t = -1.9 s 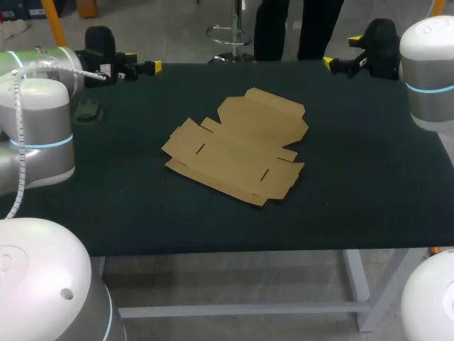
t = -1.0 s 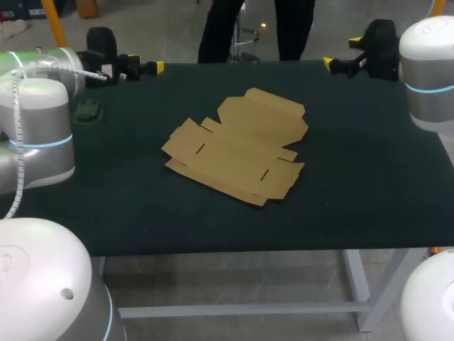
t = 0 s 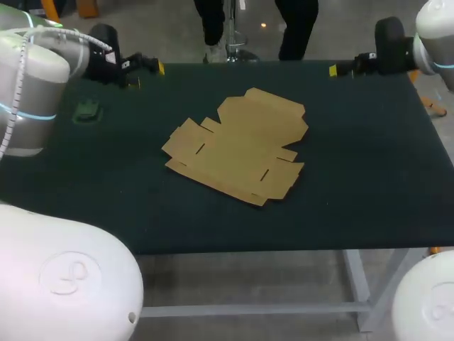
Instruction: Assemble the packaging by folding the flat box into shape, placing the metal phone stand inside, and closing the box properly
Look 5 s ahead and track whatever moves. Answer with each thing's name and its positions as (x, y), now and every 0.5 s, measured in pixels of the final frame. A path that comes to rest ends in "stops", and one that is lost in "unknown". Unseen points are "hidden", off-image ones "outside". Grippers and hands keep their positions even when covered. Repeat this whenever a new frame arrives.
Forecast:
robot's left gripper: (146, 76) (142, 90) (143, 88) (140, 103) (140, 112) (140, 118) (142, 123) (155, 121) (160, 118) (172, 125) (179, 132)
robot's right gripper: (347, 72) (355, 86) (355, 85) (352, 101) (345, 116) (339, 134) (339, 136) (336, 140) (336, 144) (339, 150) (340, 151)

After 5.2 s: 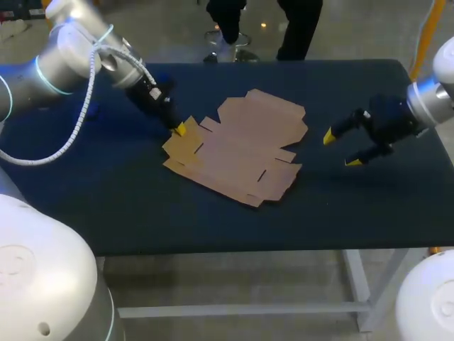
flat brown cardboard box: (236, 148) (227, 142) (226, 144) (225, 145) (223, 146) (224, 150) (225, 153) (224, 157) (222, 160) (222, 163) (223, 168)
robot's left gripper: (179, 130) (164, 133) (157, 146) (156, 140) (160, 141) (162, 144) (160, 154) (157, 163) (158, 164) (156, 166) (157, 171)

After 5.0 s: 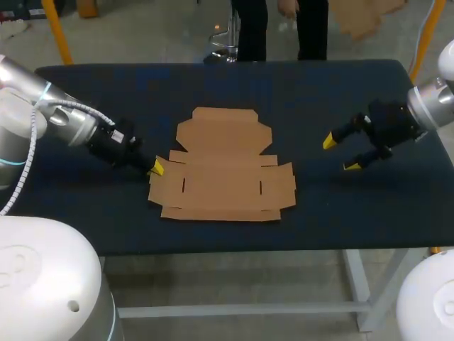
robot's left gripper: (157, 171) (156, 172) (156, 171) (140, 159) (124, 146) (120, 141) (122, 140) (130, 142) (134, 142) (141, 144) (147, 150)
robot's right gripper: (340, 156) (340, 158) (341, 157) (339, 155) (330, 143) (316, 133) (302, 130) (301, 136) (302, 138) (297, 142) (292, 146)

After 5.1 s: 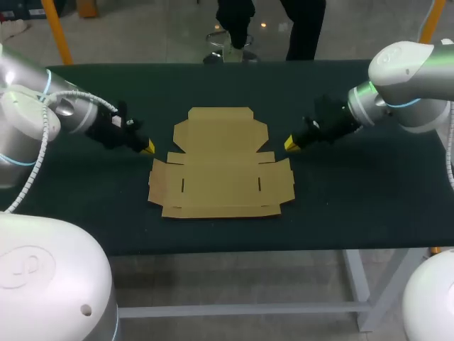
robot's left gripper: (149, 148) (149, 148) (151, 149) (155, 150) (159, 155) (164, 156) stops
robot's right gripper: (291, 147) (289, 149) (287, 152) (285, 152) (284, 153) (284, 154) (283, 155) (280, 156) (277, 155) (275, 155) (273, 153)

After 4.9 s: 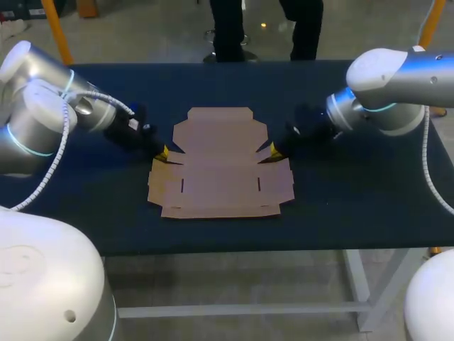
robot's left gripper: (164, 155) (166, 155) (168, 156) (171, 154) (175, 154) (179, 153) (182, 155) (185, 155) (188, 155) stops
robot's right gripper: (273, 154) (270, 153) (268, 152) (266, 152) (266, 152) (264, 152) (263, 151) (261, 151) (258, 153) (254, 157) (253, 155)

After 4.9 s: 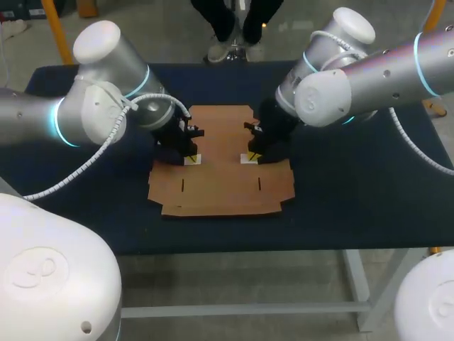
robot's left gripper: (192, 156) (184, 149) (175, 148) (166, 147) (154, 151) (152, 167) (150, 191) (149, 204) (153, 209) stops
robot's right gripper: (253, 156) (263, 151) (273, 147) (279, 145) (293, 148) (304, 170) (306, 193) (305, 209) (301, 214) (293, 213) (288, 213)

